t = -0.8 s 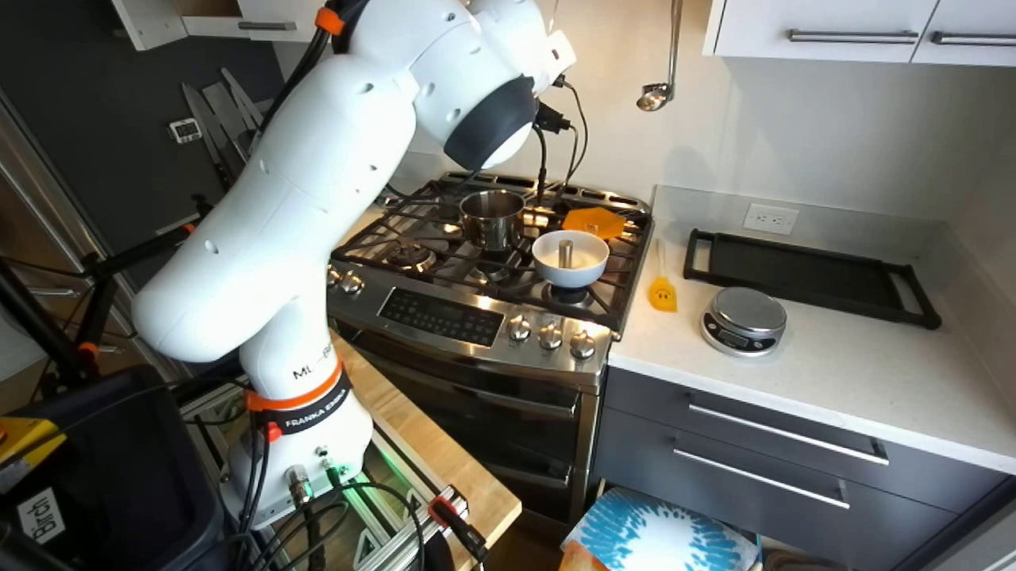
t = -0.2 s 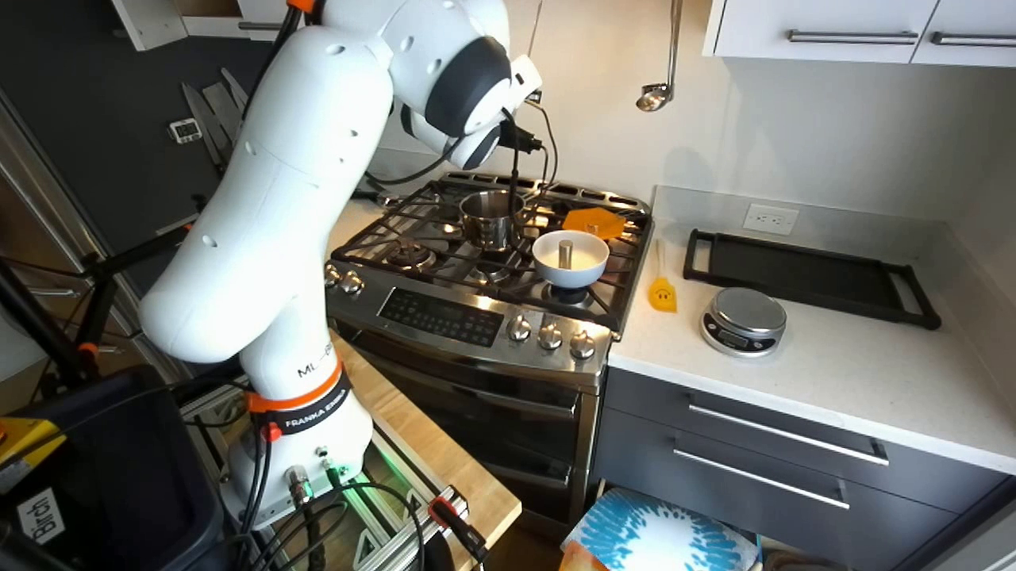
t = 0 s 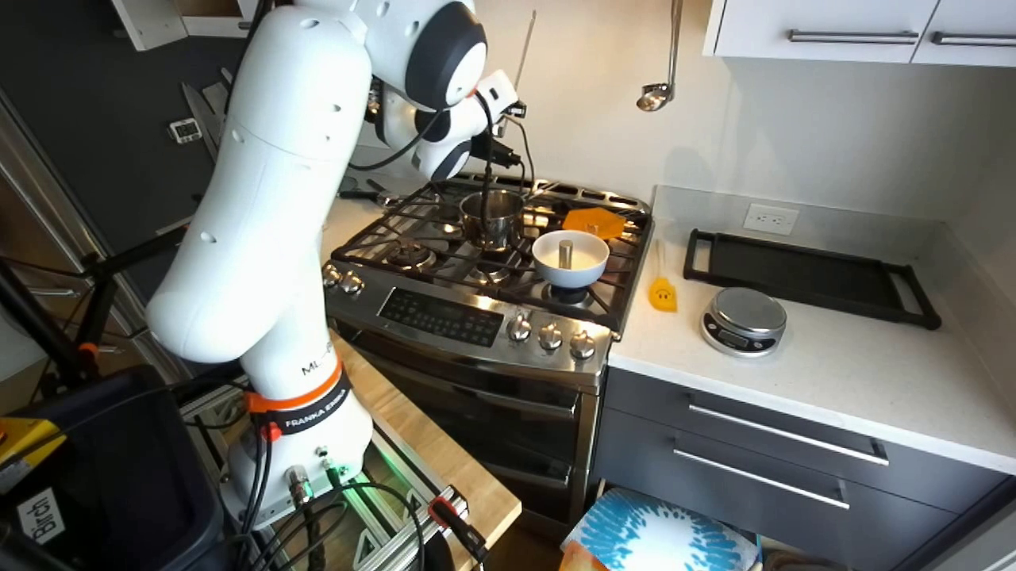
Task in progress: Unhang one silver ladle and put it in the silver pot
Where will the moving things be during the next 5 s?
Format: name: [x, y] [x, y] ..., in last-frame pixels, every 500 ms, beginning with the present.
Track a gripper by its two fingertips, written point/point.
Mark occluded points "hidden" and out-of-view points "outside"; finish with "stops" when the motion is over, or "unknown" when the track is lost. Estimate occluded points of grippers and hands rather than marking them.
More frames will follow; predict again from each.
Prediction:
silver ladle: [503, 119] [497, 125] [491, 130] [495, 158] [513, 174] [513, 180] hidden hidden hidden hidden [505, 203]
gripper: [513, 102]/[512, 102] [503, 107]/[501, 107] [499, 119]/[498, 119] [498, 156]/[497, 156] [514, 178]/[512, 178] [515, 180]/[513, 179] [502, 186]/[501, 185] [499, 192]/[497, 191] [506, 194]/[489, 182] [515, 157]/[486, 143] [474, 134]/[444, 116]

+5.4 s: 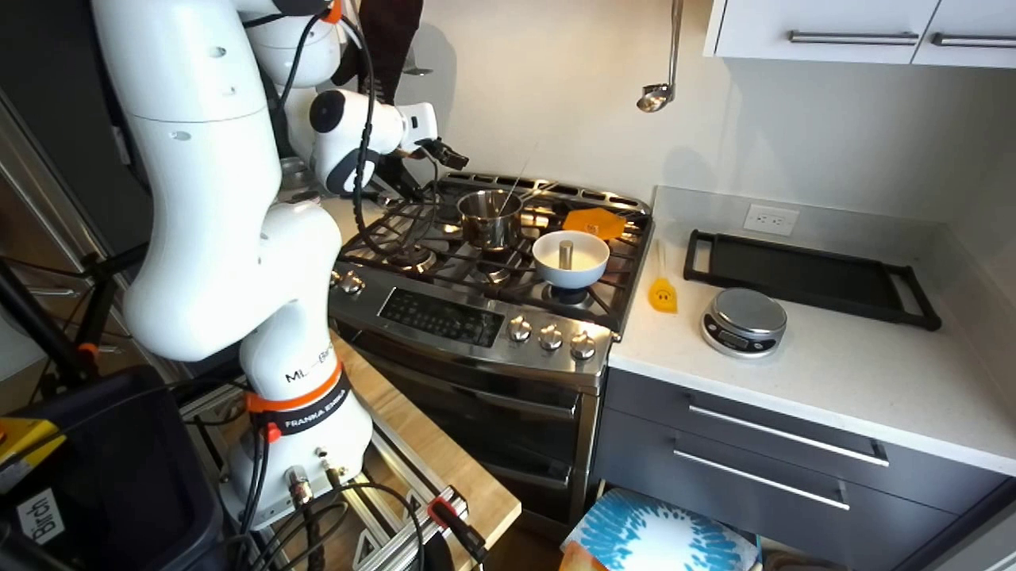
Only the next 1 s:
gripper: [463, 162]/[438, 144] [458, 171]/[431, 152] [447, 182]/[423, 160]

